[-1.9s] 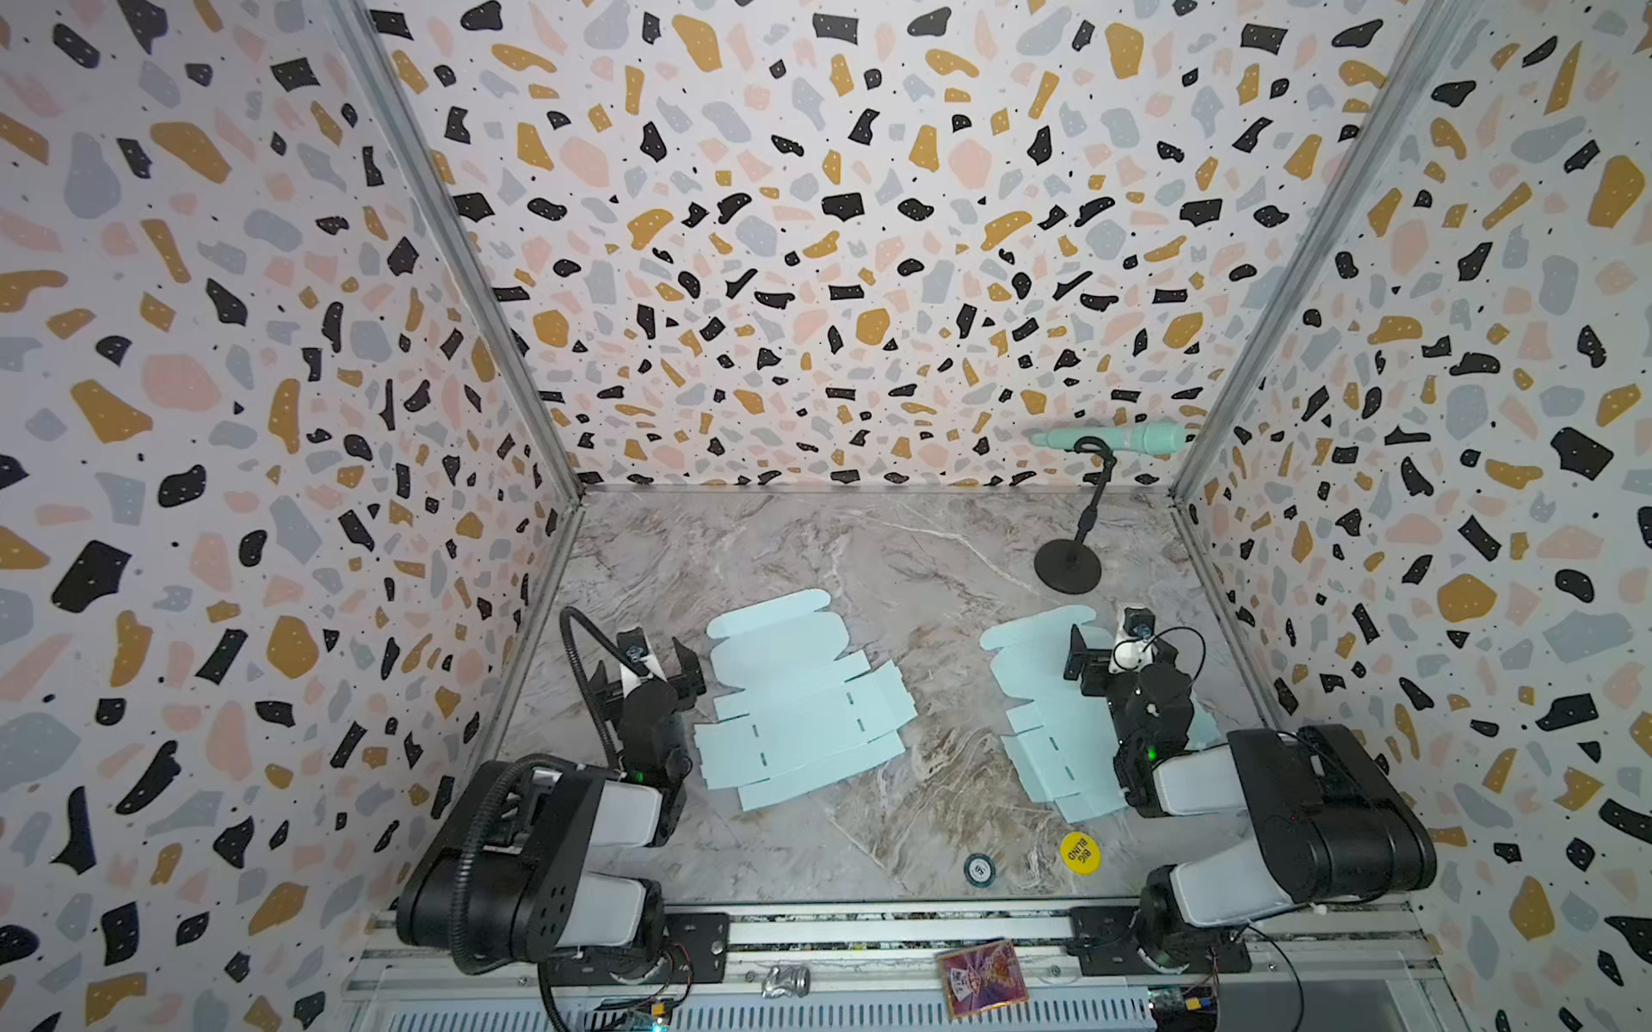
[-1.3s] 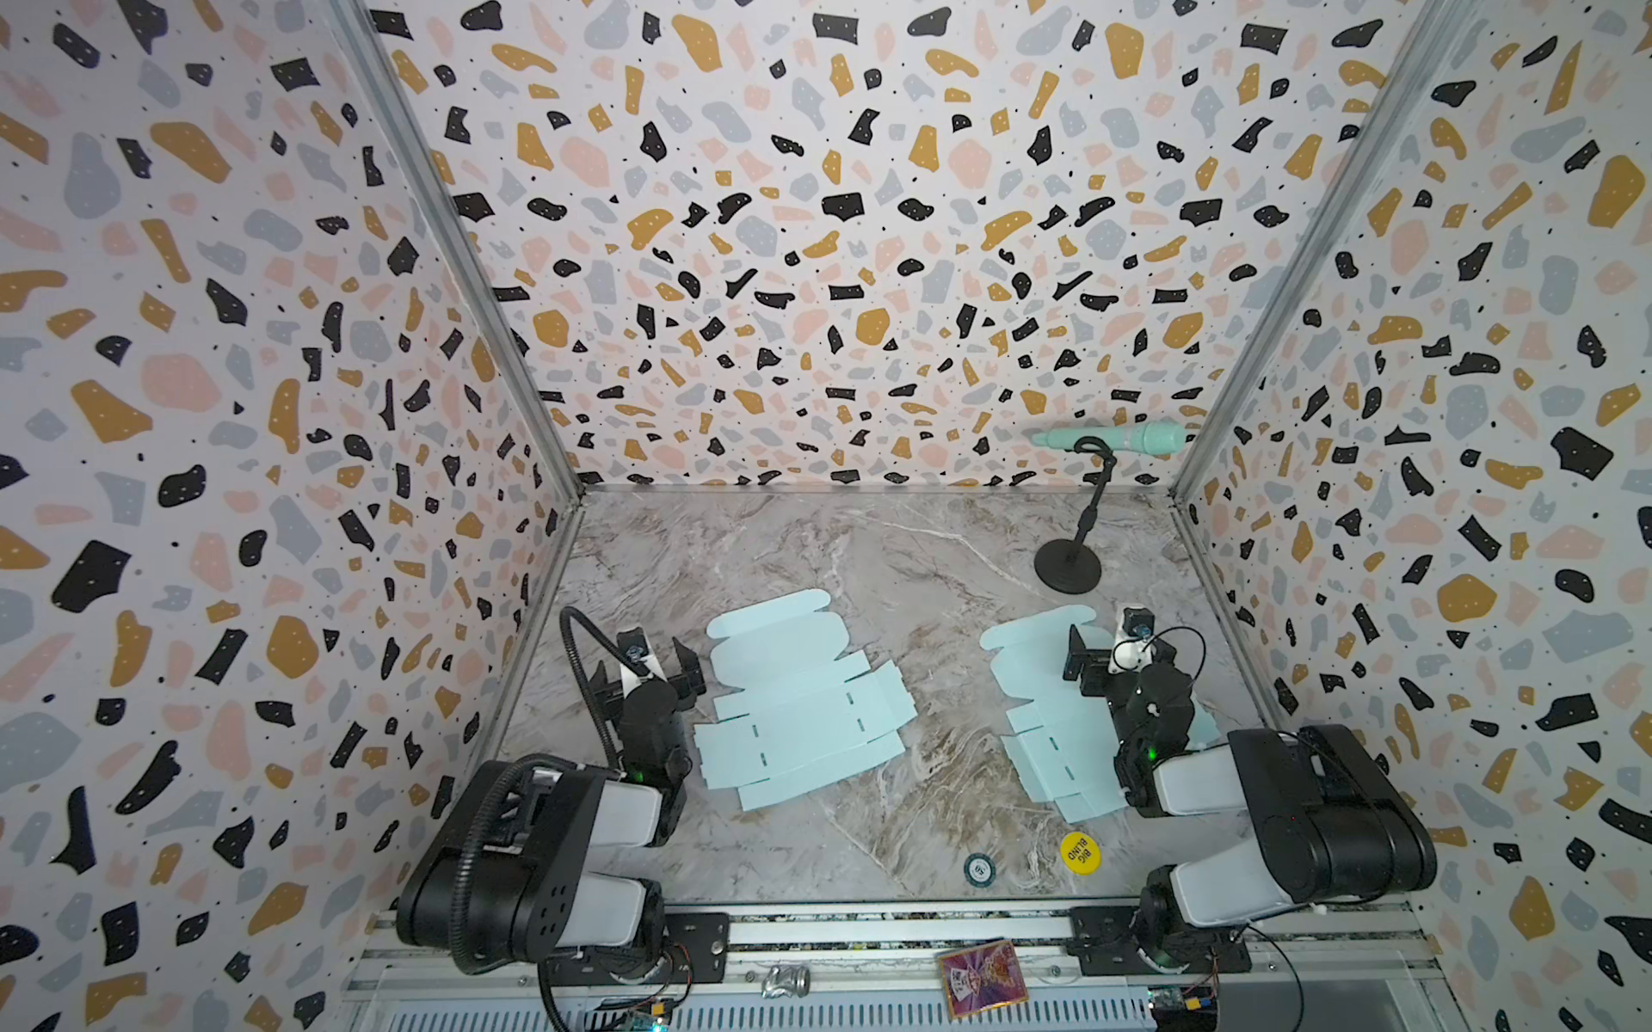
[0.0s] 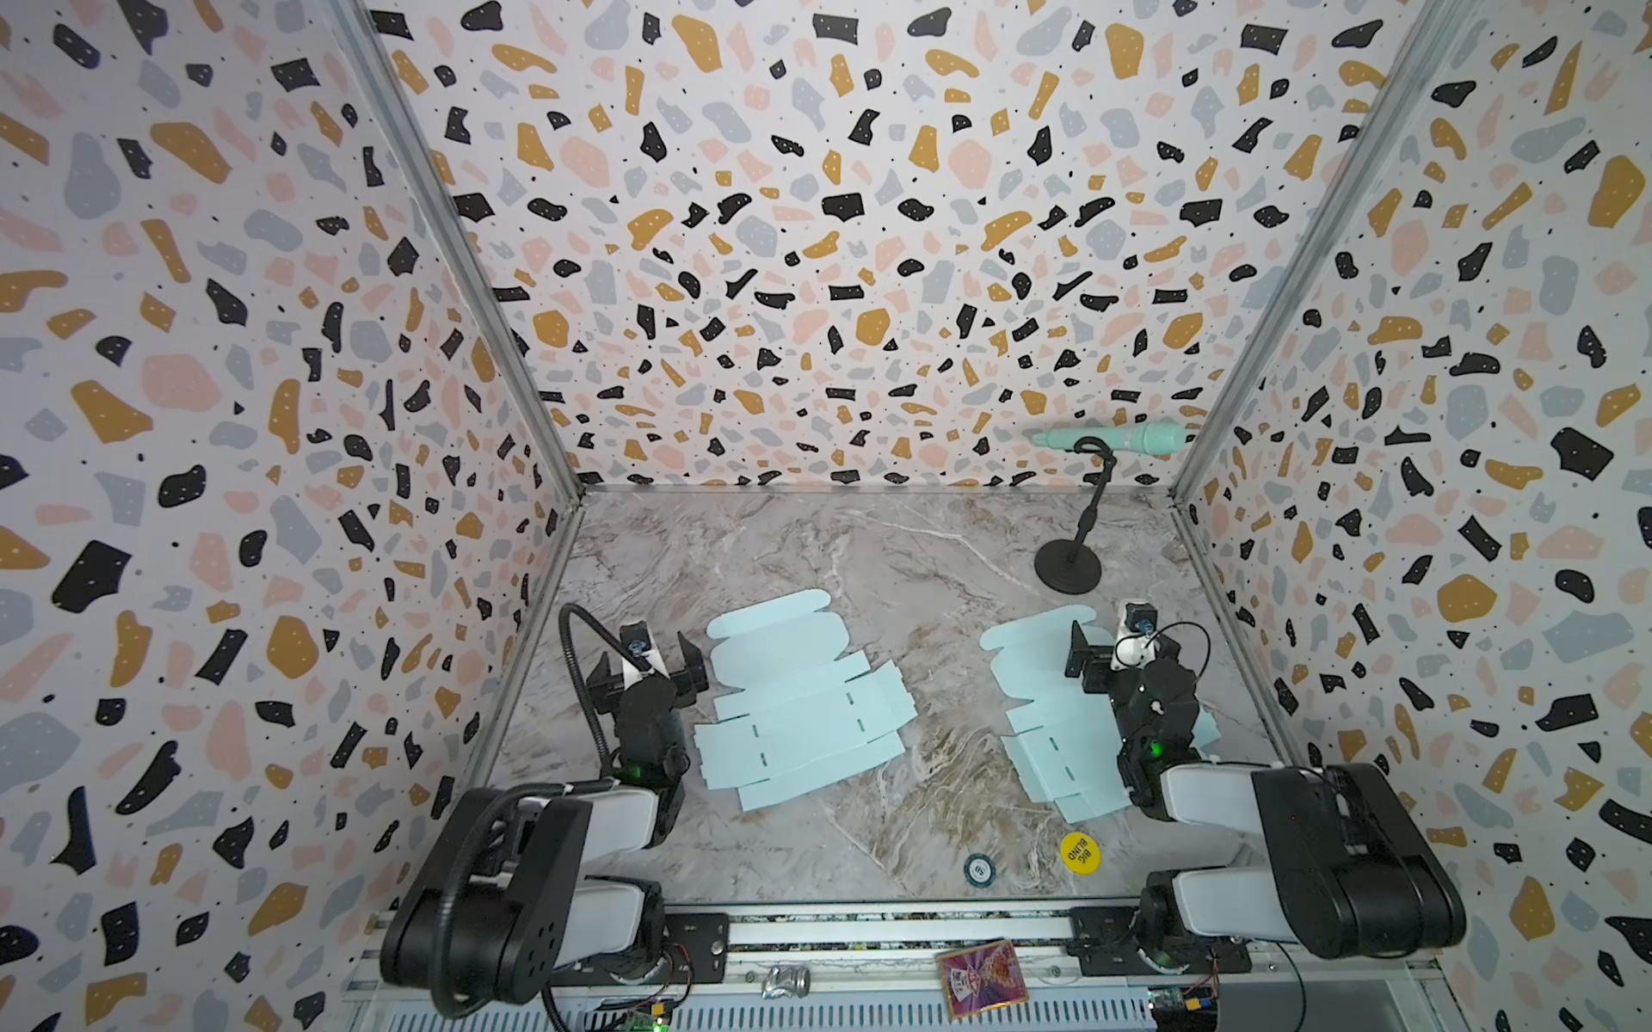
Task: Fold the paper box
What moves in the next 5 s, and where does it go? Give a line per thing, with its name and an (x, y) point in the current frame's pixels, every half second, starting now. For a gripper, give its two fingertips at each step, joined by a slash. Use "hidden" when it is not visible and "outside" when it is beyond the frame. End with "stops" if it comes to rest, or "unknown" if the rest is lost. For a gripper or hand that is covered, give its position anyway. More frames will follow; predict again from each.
light blue paper box: (798, 702) (798, 702) (798, 702) (813, 702) (829, 712) stops
robot's left gripper: (608, 655)/(677, 637) (653, 596)/(715, 573) (751, 706)/(811, 702) (793, 751)/(851, 750) (855, 716)/(910, 714) (815, 713)/(842, 712) (819, 716)/(843, 716) (817, 716)/(841, 715) (816, 720)/(840, 719) (823, 724)/(845, 724) (837, 720)/(850, 720)
robot's right gripper: (1078, 621)/(1143, 622) (976, 613)/(1037, 611) (897, 773)/(945, 760) (921, 771)/(963, 767) (946, 732)/(982, 735) (925, 709)/(955, 711) (915, 707)/(935, 710) (911, 701)/(923, 705) (914, 709)/(921, 713) (910, 701)/(913, 702) (920, 688)/(920, 688)

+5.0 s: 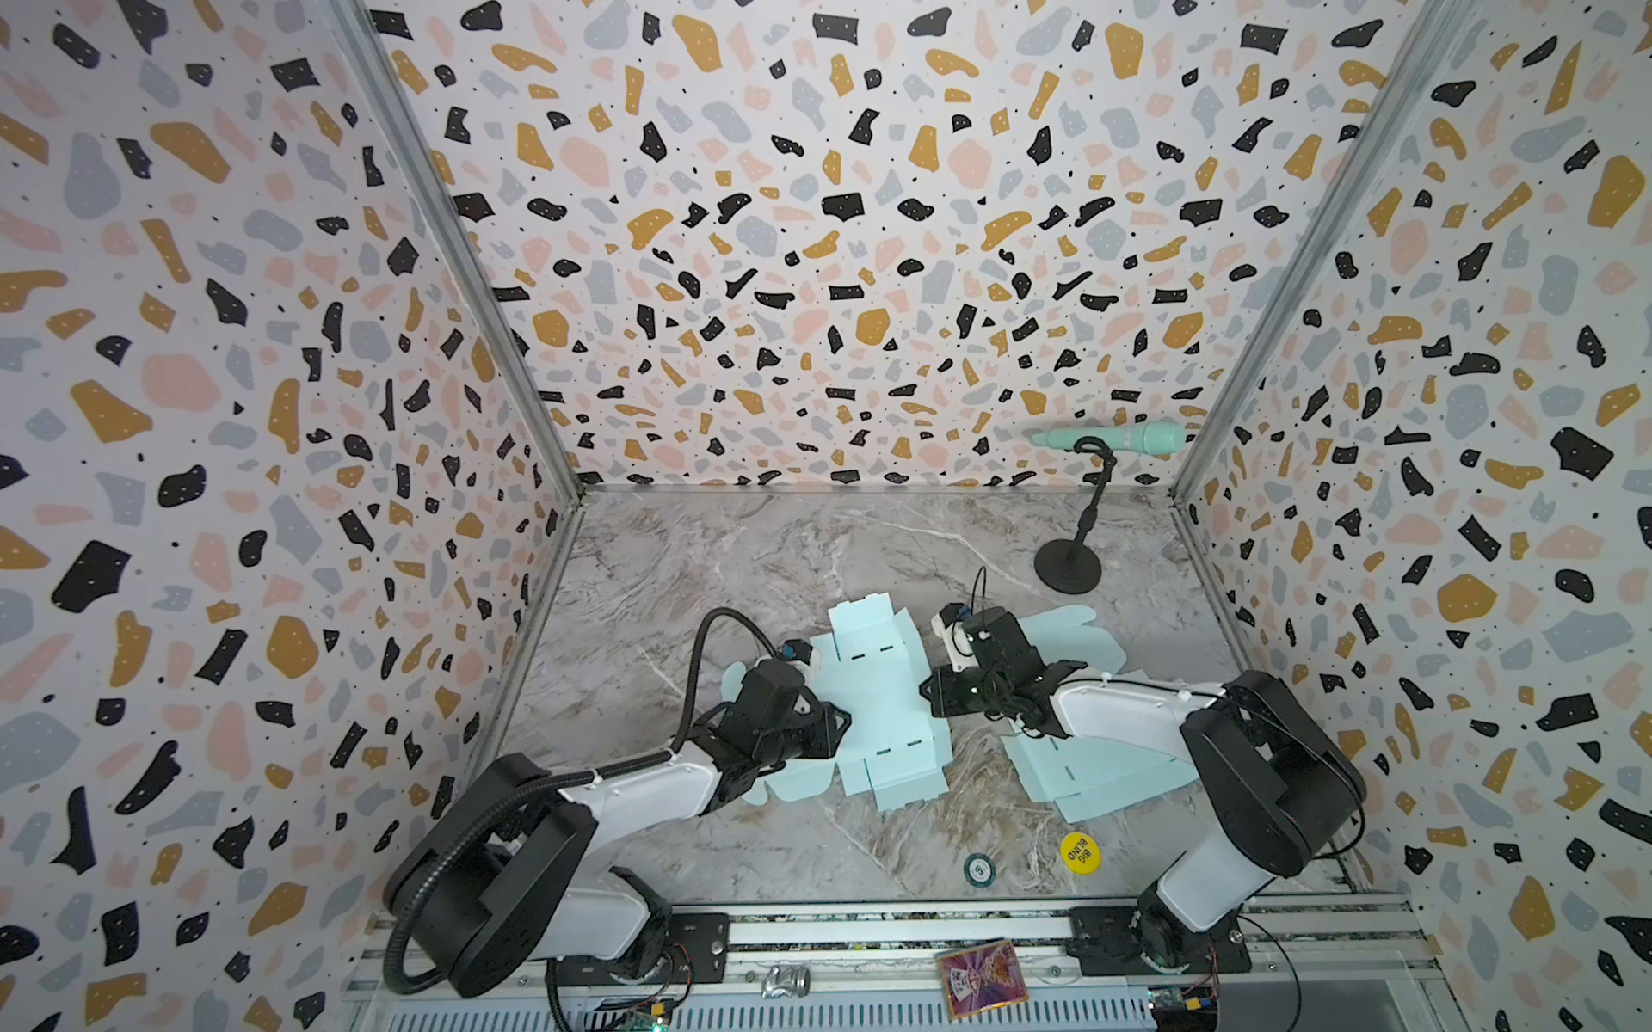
light blue paper box: (836, 712) (849, 712) (854, 728) (857, 751) (862, 733) (872, 720) (875, 720) (878, 720) stops
robot's left gripper: (837, 720)/(850, 720) (849, 656)/(849, 656) (859, 609)/(859, 609) (855, 611)/(855, 611) (839, 617)/(839, 616) (841, 649)/(841, 649) (795, 696)/(812, 689) (815, 673)/(833, 667) (846, 681)/(853, 680) (803, 652)/(812, 650) (765, 608)/(773, 604)
robot's right gripper: (920, 688)/(920, 688) (926, 670)/(927, 670) (915, 667)/(917, 665) (902, 670)/(903, 669) (899, 648)/(899, 647) stops

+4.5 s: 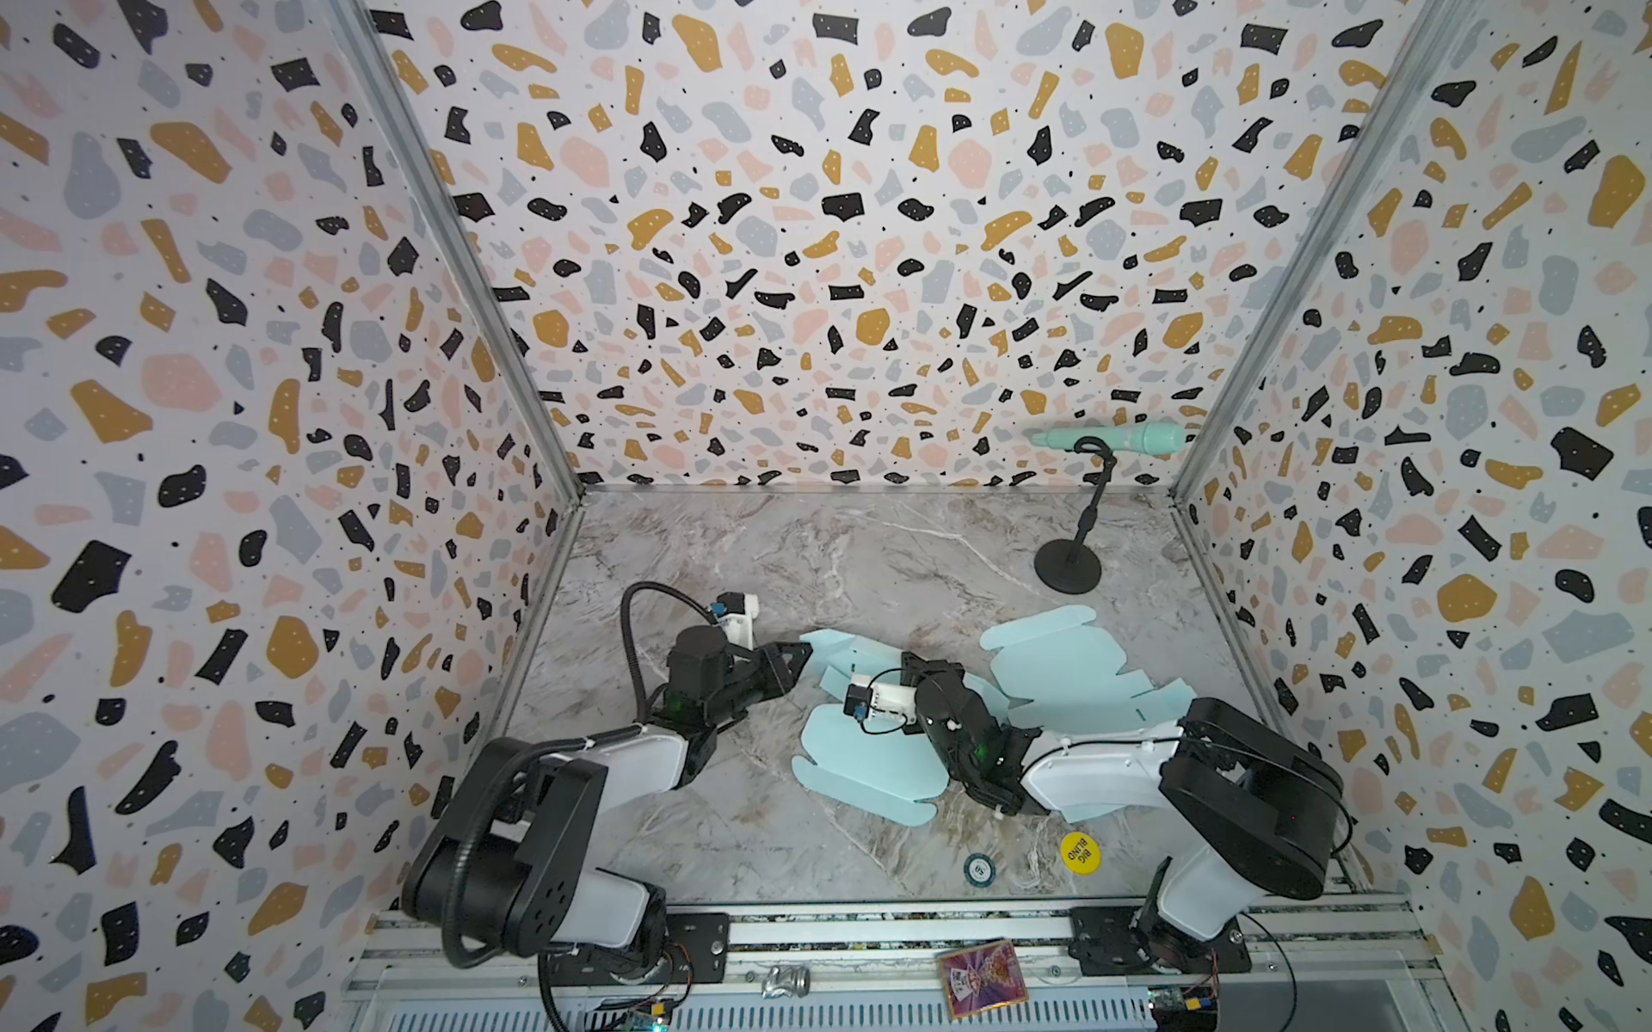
robot's left gripper: (803, 652)/(812, 650) (765, 608)/(773, 604) (805, 657)/(814, 655) (807, 674)/(819, 672) (822, 687)/(835, 687) (820, 702)/(839, 704) (805, 688)/(824, 690) (799, 679)/(826, 683) (819, 681)/(847, 689) stops

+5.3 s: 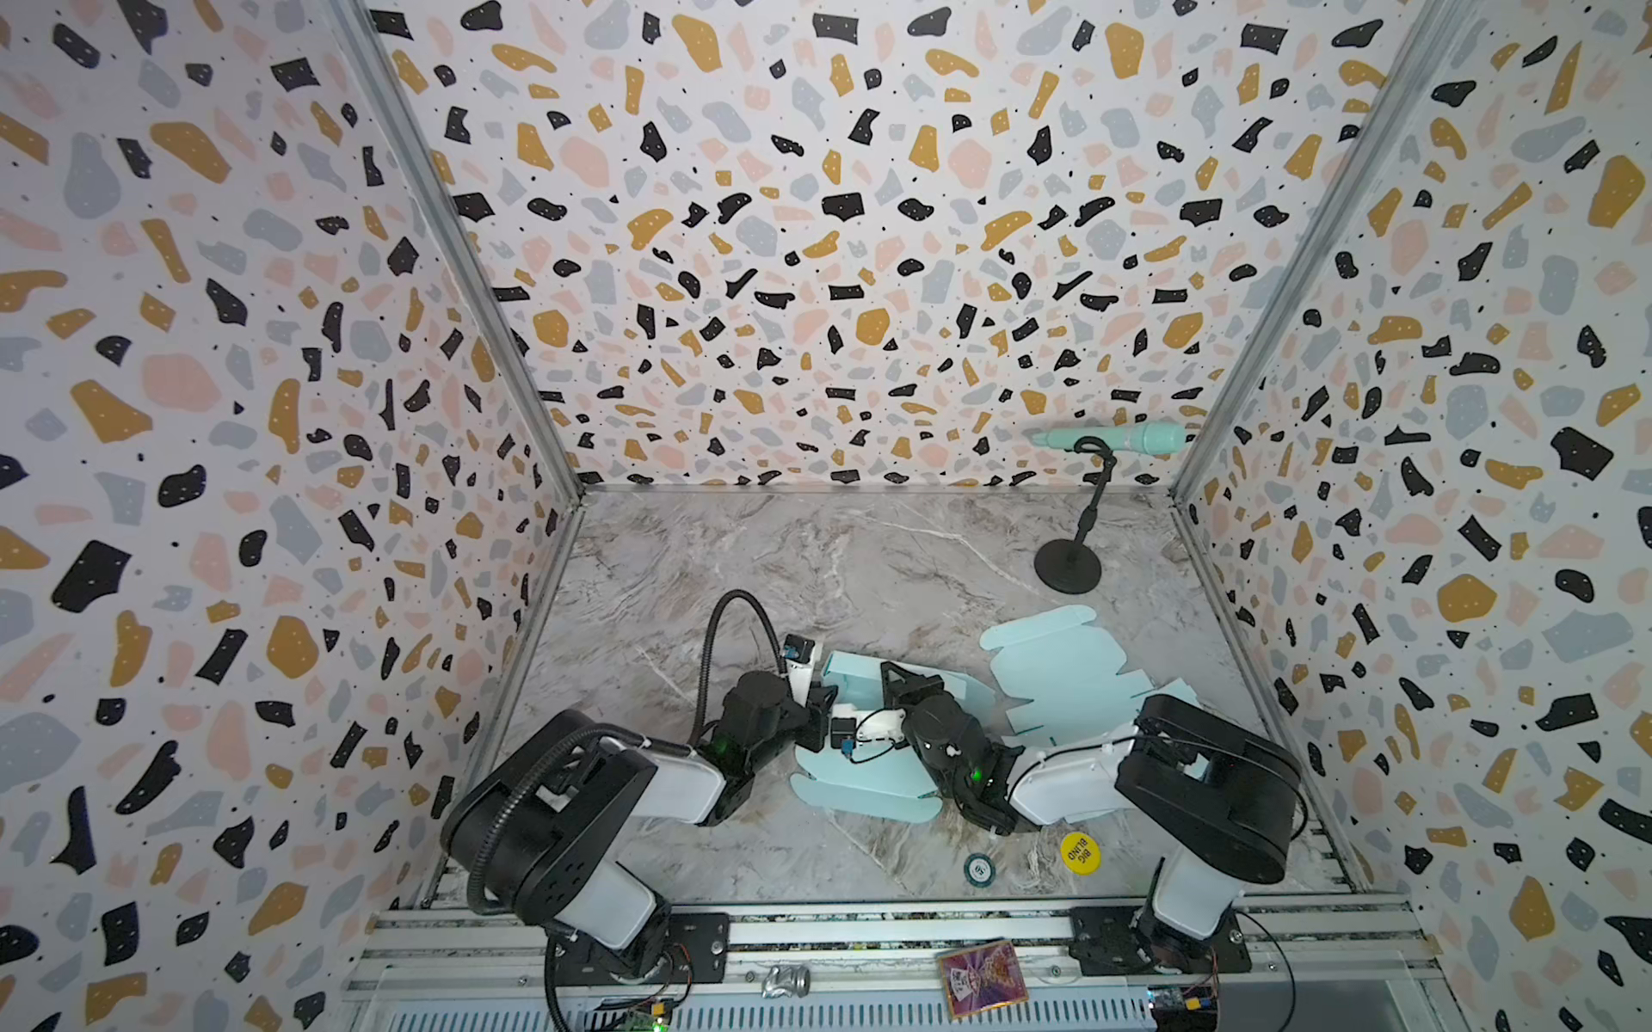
robot's right gripper: (881, 668)/(881, 667) (878, 675)/(878, 674) (871, 682)/(871, 681) (839, 743)/(849, 709) (876, 641)/(906, 610) (854, 667)/(876, 649) (854, 672)/(870, 659) (851, 675)/(866, 663) (846, 678)/(861, 665) (846, 677)/(862, 665) (881, 658)/(891, 651)

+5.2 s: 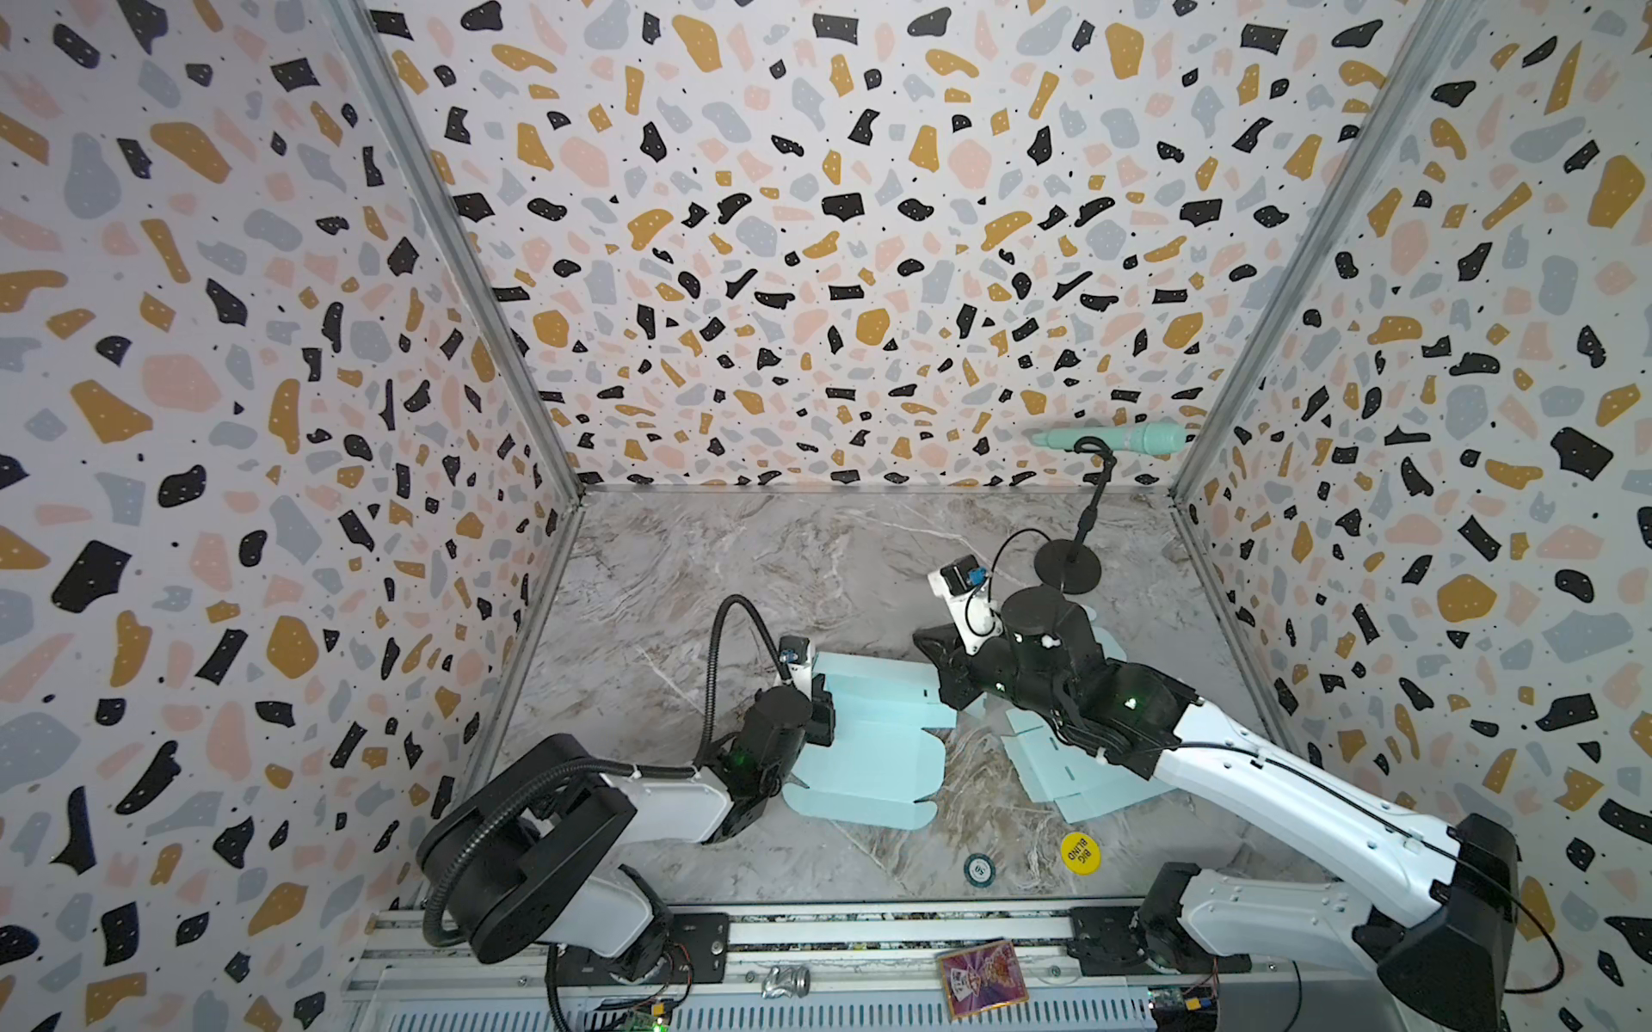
light blue paper box: (867, 735) (862, 730) (856, 723) (840, 686) (853, 685) (859, 688) (860, 689) (860, 691) (857, 695) (854, 701) (850, 711)
robot's left gripper: (817, 675)/(821, 676) (806, 676)/(810, 676) (798, 671)/(803, 671) (766, 645)/(770, 645) (791, 636)/(795, 636) (798, 636)/(802, 636) (799, 634)/(802, 634) (801, 636)/(804, 636) (802, 643)/(805, 643) (794, 649)/(798, 649) (795, 657)/(799, 657)
robot's right gripper: (914, 641)/(914, 641) (929, 664)/(929, 664) (897, 670)/(901, 667) (987, 678)/(1009, 656) (949, 685)/(961, 659) (926, 674)/(935, 650) (964, 689)/(974, 662) (944, 667)/(953, 645) (912, 666)/(920, 647) (904, 667)/(916, 653) (979, 665)/(995, 639)

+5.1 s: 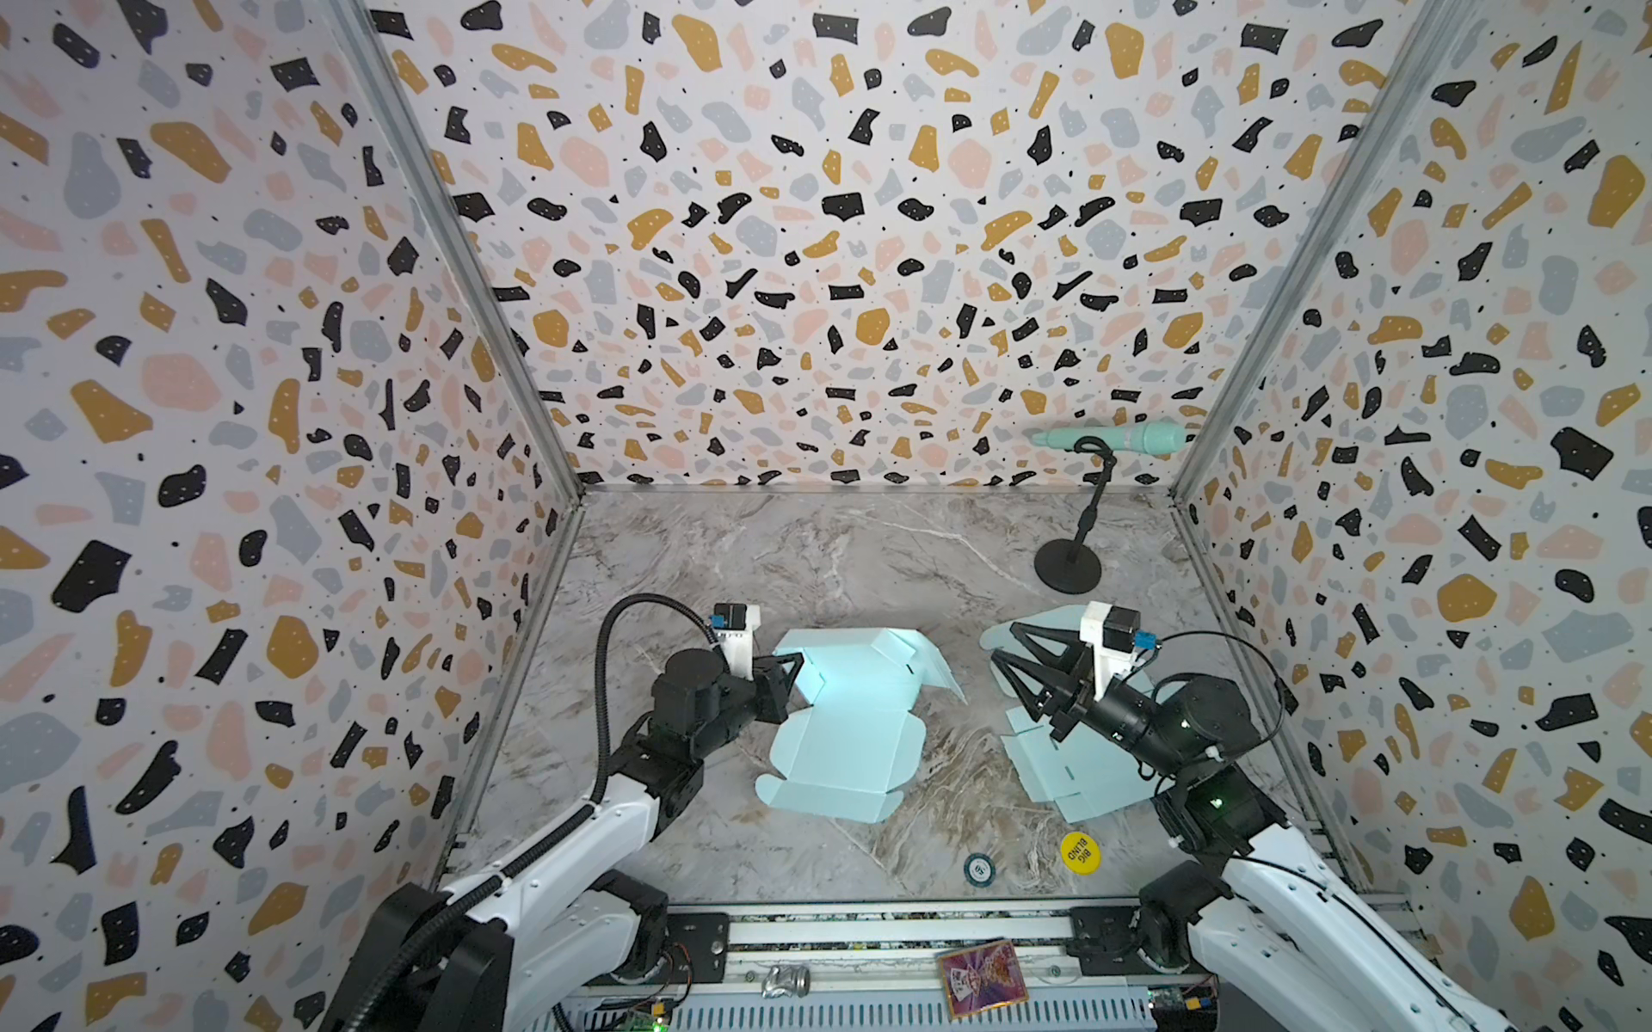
light blue paper box: (849, 715) (849, 725) (847, 725) (839, 721) (842, 720) (853, 725) (861, 731) (862, 731) (864, 732) stops
robot's left gripper: (796, 657)/(800, 658) (805, 663)/(809, 663) (804, 667)/(808, 667) (789, 670)/(793, 669) (780, 676)/(784, 675) (789, 686)/(793, 686) (801, 691)/(806, 691) (801, 690)/(806, 689) (805, 693)/(809, 692) (805, 693)/(810, 692) (818, 687)/(822, 687)
robot's right gripper: (994, 659)/(1010, 634) (948, 700)/(957, 678) (916, 695)/(921, 681) (874, 687)/(885, 670) (869, 668)/(887, 654) (885, 664)/(896, 658) (900, 657)/(909, 654) (902, 648)/(907, 646) (907, 653)/(912, 651) (902, 658)/(914, 652) (900, 673)/(925, 659)

